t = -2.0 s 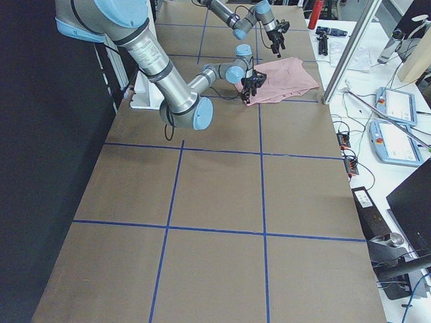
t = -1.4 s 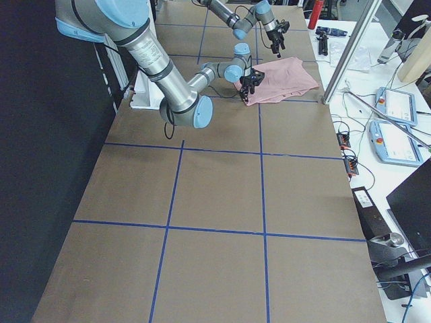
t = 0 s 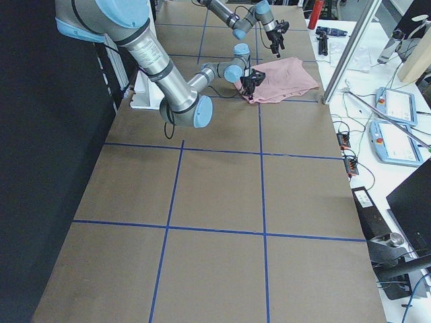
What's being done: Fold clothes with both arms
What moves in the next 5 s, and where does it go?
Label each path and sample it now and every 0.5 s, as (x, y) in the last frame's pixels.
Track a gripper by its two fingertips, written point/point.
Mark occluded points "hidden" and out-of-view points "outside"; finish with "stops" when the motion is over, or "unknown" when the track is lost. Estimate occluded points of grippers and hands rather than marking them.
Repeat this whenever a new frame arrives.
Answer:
pink cloth garment: (277, 81) (277, 80) (268, 85) (259, 90) (253, 91) (247, 92) (244, 93) stops
robot's left gripper: (283, 51)/(279, 58) (283, 51)/(279, 59) (283, 51)/(278, 58) (281, 51)/(277, 58) (275, 52)/(272, 59) (244, 56)/(241, 60) (218, 61)/(216, 65) (208, 69)/(207, 73) (205, 73)/(205, 76) (204, 75)/(203, 78) (203, 76)/(202, 79)
robot's right gripper: (251, 99)/(251, 99) (252, 96)/(251, 96) (244, 100)/(244, 101) (219, 99)/(219, 99) (207, 98)/(207, 99) stops

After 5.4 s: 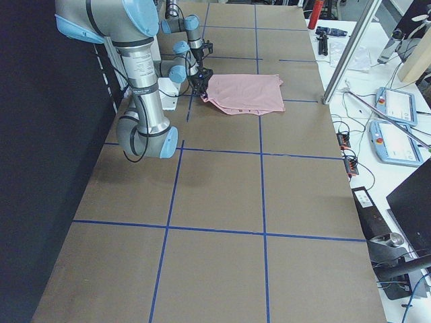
pink cloth garment: (244, 93) (244, 93) (244, 93) (243, 93) (236, 92) (229, 91) (223, 91) (227, 92) (230, 92) (233, 92) (237, 92)
robot's left gripper: (202, 76)/(202, 78) (202, 76)/(202, 79) (202, 77)/(202, 79) (202, 78)/(202, 78) (201, 74)/(201, 75) (192, 54)/(192, 54) (192, 50)/(192, 50) (210, 55)/(209, 55) (229, 59)/(229, 59) (249, 63)/(249, 64) (258, 57)/(255, 63)
robot's right gripper: (207, 98)/(207, 98) (207, 98)/(207, 98) (207, 98)/(207, 98) (207, 98)/(207, 98) (207, 98)/(207, 99) (200, 87)/(200, 87) (194, 81)/(194, 82) (215, 83)/(215, 84) (235, 85)/(235, 85) (259, 94)/(259, 94) (275, 88)/(272, 96)

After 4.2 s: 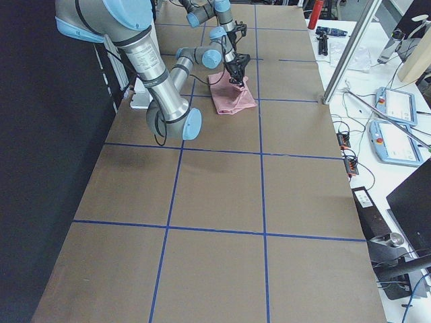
pink cloth garment: (231, 92) (235, 92) (238, 92) (242, 92) stops
robot's left gripper: (237, 61)/(237, 62) (257, 60)/(256, 63) (257, 54)/(254, 62) (257, 52)/(254, 60) (260, 40)/(255, 47) (269, 12)/(262, 20) outside outside outside outside outside
robot's right gripper: (245, 88)/(245, 88) (270, 92)/(268, 96) (276, 86)/(271, 96) (275, 86)/(270, 96) (274, 98)/(272, 110) (275, 124)/(279, 138) (269, 175)/(279, 194) (232, 226)/(235, 251) (214, 232)/(213, 257) (222, 217)/(221, 242) (222, 216)/(222, 241)

